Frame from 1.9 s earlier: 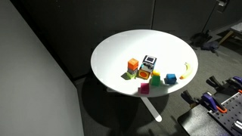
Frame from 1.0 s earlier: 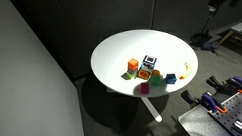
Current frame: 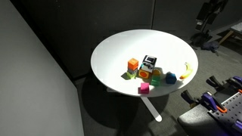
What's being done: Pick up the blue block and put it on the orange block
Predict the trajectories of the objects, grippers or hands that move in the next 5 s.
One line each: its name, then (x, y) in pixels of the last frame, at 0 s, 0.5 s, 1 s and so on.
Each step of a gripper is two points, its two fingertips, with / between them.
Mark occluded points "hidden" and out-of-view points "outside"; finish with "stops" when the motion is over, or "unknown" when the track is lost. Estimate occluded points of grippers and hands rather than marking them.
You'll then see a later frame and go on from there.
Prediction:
gripper: (210, 25)/(199, 30) (210, 25)/(199, 30) (208, 31)/(198, 37) (200, 43)/(192, 50) (191, 53)/(185, 60) (186, 62)/(181, 70) (184, 64)/(180, 72) (184, 64)/(180, 72) (180, 65)/(177, 74) (175, 67)/(173, 76) (173, 70)/(172, 79)

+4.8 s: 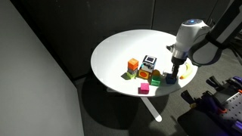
blue block: (171, 79) (171, 78) (171, 77) (173, 75) (175, 71) (173, 66) (170, 60) (169, 59) (169, 59) (169, 56) (166, 51)
gripper: (174, 69)/(172, 78) (173, 72)/(172, 80) (173, 74)/(172, 79) (175, 71)/(174, 77) (178, 68)/(176, 73) (177, 62)/(174, 67) (174, 57)/(169, 60) (174, 56)/(169, 59) (174, 56)/(169, 59) (173, 54)/(168, 58) (171, 47)/(166, 51)

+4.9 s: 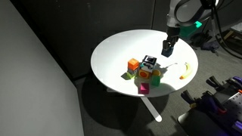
blue block: (167, 52) (162, 49) (156, 47) (149, 47) (143, 49) (138, 51) (137, 51) stops
gripper: (172, 49)/(167, 53) (166, 44)/(162, 48) (161, 41)/(157, 46) (154, 44)/(150, 48) (147, 45)/(142, 50) (143, 47)/(138, 52) (141, 47)/(136, 52) stops

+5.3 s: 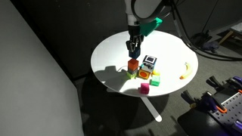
blue block: (135, 53) (134, 54) (132, 57) (131, 58) (130, 57) (131, 58) (133, 58) stops
gripper: (139, 49)/(134, 53) (139, 51)/(133, 55) (137, 53)/(132, 58) (135, 55)/(130, 59) (135, 55)/(130, 59) (136, 54)/(131, 58) (138, 54)/(133, 58) (139, 54)/(134, 58) (138, 53)/(133, 57) (138, 54)/(133, 59) (137, 54)/(131, 59)

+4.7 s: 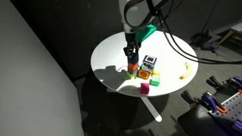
gripper: (137, 55)/(132, 59) (138, 52)/(130, 59) (136, 50)/(128, 57) (135, 45)/(126, 52) (139, 43)/(129, 50) (144, 42)/(133, 49) (153, 42)/(141, 50) (162, 38)/(149, 46) (165, 31)/(151, 38) (164, 27)/(150, 33) (170, 23)/(157, 30)

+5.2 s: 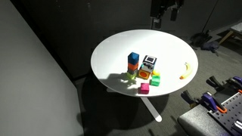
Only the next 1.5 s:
gripper: (174, 21)/(160, 28) (179, 16)/(163, 23) (181, 13)/(164, 20) (180, 14)/(164, 21)

